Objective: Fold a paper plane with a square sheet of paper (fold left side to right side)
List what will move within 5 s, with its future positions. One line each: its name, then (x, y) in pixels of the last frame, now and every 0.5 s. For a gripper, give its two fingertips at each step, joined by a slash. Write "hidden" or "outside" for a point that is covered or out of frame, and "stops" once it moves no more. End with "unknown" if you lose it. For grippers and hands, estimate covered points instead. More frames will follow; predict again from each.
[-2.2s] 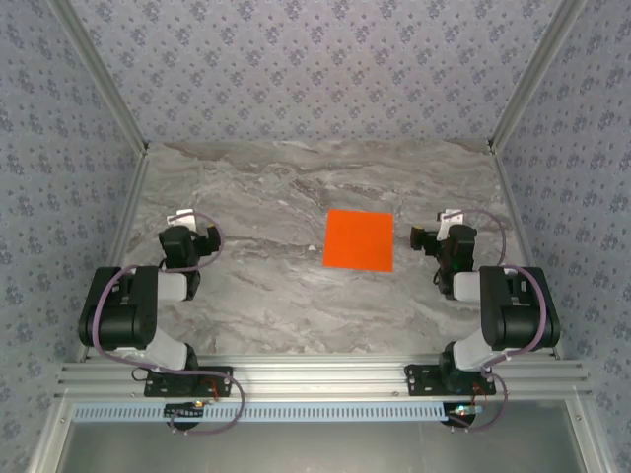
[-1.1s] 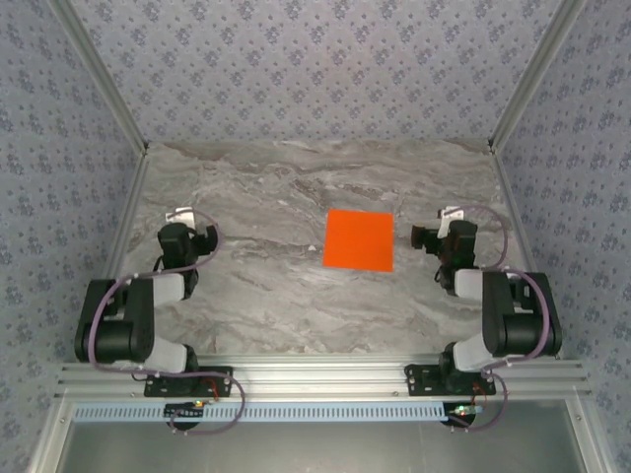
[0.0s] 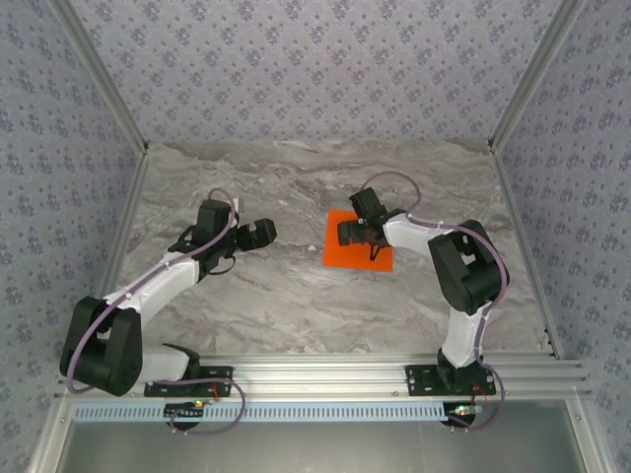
orange paper sheet: (359, 239) (348, 252) (338, 266) (338, 267) (338, 267) (338, 266) (335, 265) (332, 265) (339, 247) (352, 217) (348, 198)
robot's left gripper: (244, 236)/(271, 229) (243, 240)/(271, 232) (255, 245)/(281, 237) (301, 268)/(324, 260) (310, 280)/(333, 271) (310, 280)/(333, 271) (310, 280)/(333, 271) (297, 266)/(319, 255) (264, 241)/(280, 226) (274, 222)/(285, 213) (309, 192)/(312, 199)
robot's right gripper: (346, 235)/(377, 232) (334, 250)/(366, 246) (324, 267)/(357, 261) (349, 240)/(381, 240) (344, 246)/(376, 244) (333, 255)/(365, 251) (331, 258)/(356, 256) (331, 266)/(343, 265) (337, 252)/(343, 253) (356, 217)/(359, 218) (351, 193)/(352, 191)

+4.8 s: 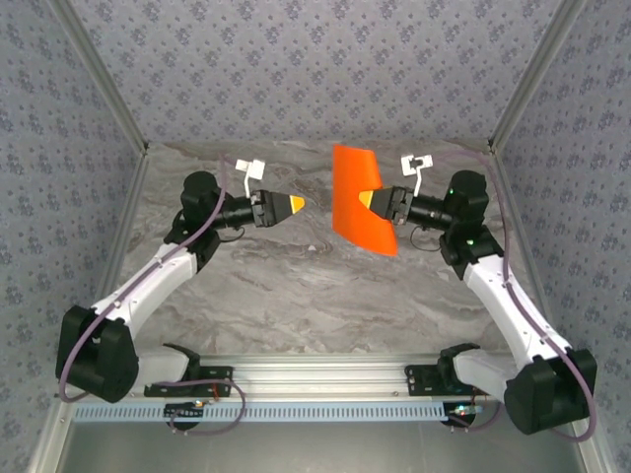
orange paper sheet: (360, 199) (337, 198) (336, 219) (328, 270) (331, 272) (335, 274) (337, 276) stops
robot's left gripper: (297, 200)/(303, 201) (320, 194)/(320, 205) (323, 219)/(323, 219) (309, 275)/(309, 275) (306, 278)/(309, 276) (311, 267)/(321, 263) (324, 272)/(336, 267) stops
robot's right gripper: (358, 197)/(360, 196) (345, 196)/(346, 193) (364, 204)/(379, 202) (365, 248)/(375, 251) (346, 266)/(352, 268) (347, 269)/(353, 271) (346, 265)/(352, 267) (350, 250)/(359, 254) (346, 244)/(356, 249) (340, 255)/(347, 259) (345, 261)/(345, 261)

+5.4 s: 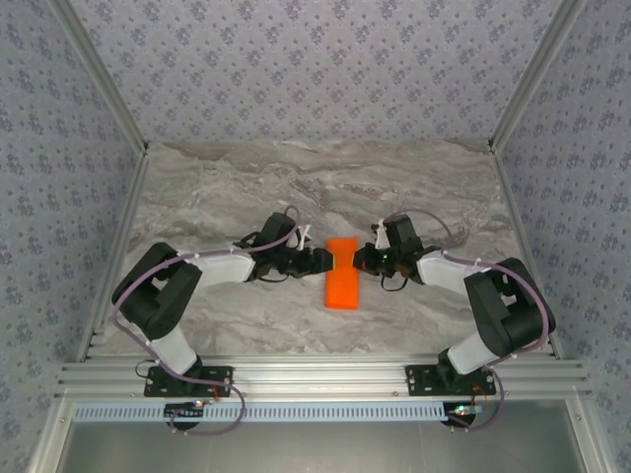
robot's right gripper: (352, 263)/(352, 263) (352, 267)/(352, 267) (351, 266)/(353, 267) (349, 263)/(357, 266) (360, 250)/(380, 256) (362, 254)/(384, 260) stops

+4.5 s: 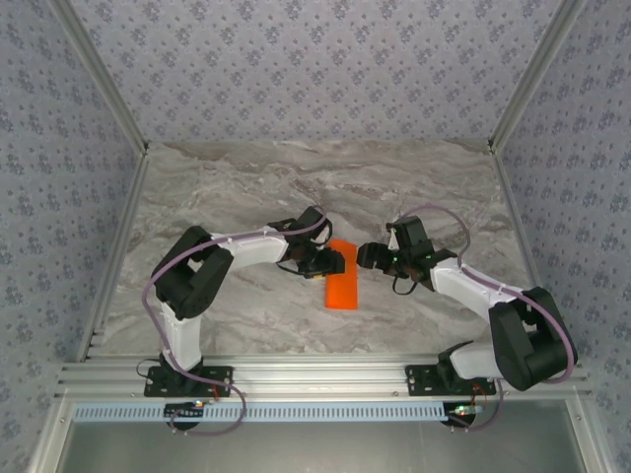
robot's left gripper: (325, 275)/(340, 273) (325, 275)/(340, 273) (325, 275)/(340, 273) (325, 275)/(340, 273) (325, 274)/(340, 272) (319, 266)/(336, 264) (338, 269)/(346, 267) (332, 277)/(340, 276) (327, 282)/(334, 281) (311, 275)/(318, 273) (334, 261)/(339, 259)
robot's right gripper: (359, 258)/(381, 264) (359, 257)/(380, 263) (361, 267)/(362, 267) (353, 271)/(353, 271) stops

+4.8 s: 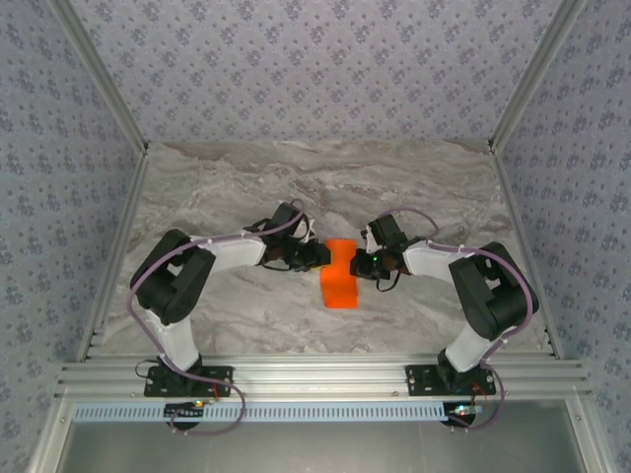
robot's left gripper: (326, 265)/(331, 263) (331, 265)/(336, 264) (321, 261)/(326, 259) (324, 256)/(329, 254) (333, 261)/(338, 260) (333, 262)/(338, 261) (333, 262)/(338, 261) (331, 265)/(338, 264) (334, 270)/(340, 269) (336, 279)/(342, 278) (334, 286)/(341, 286)
robot's right gripper: (351, 273)/(352, 273) (352, 273)/(352, 273) (352, 273)/(352, 273) (351, 273)/(352, 273) (351, 273)/(352, 273) (351, 270)/(351, 270) (346, 252)/(346, 252) stops

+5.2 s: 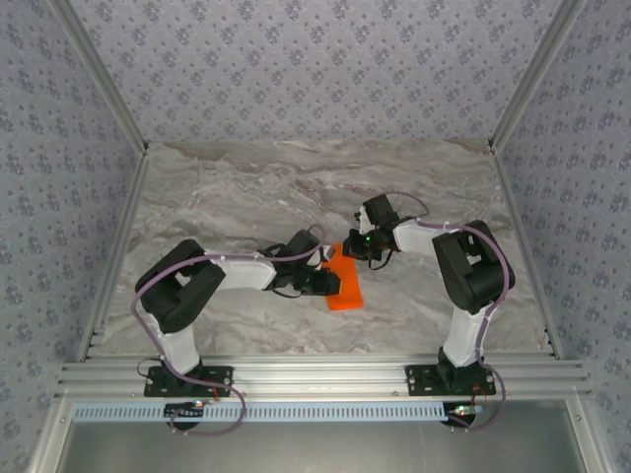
robot's left gripper: (333, 291)/(339, 291) (333, 300)/(339, 301) (330, 311)/(336, 311) (327, 316)/(333, 317) (334, 286)/(339, 286) (335, 289)/(340, 289) (334, 289)/(339, 288) (334, 288)/(339, 287) (336, 282)/(341, 281) (332, 282)/(337, 281) (323, 271)/(327, 270)
robot's right gripper: (343, 255)/(343, 255) (343, 255)/(343, 255) (343, 256)/(343, 256) (342, 256)/(342, 256) (342, 255)/(342, 255) (342, 255)/(342, 255) (353, 246)/(359, 247) (356, 294)/(356, 294) stops

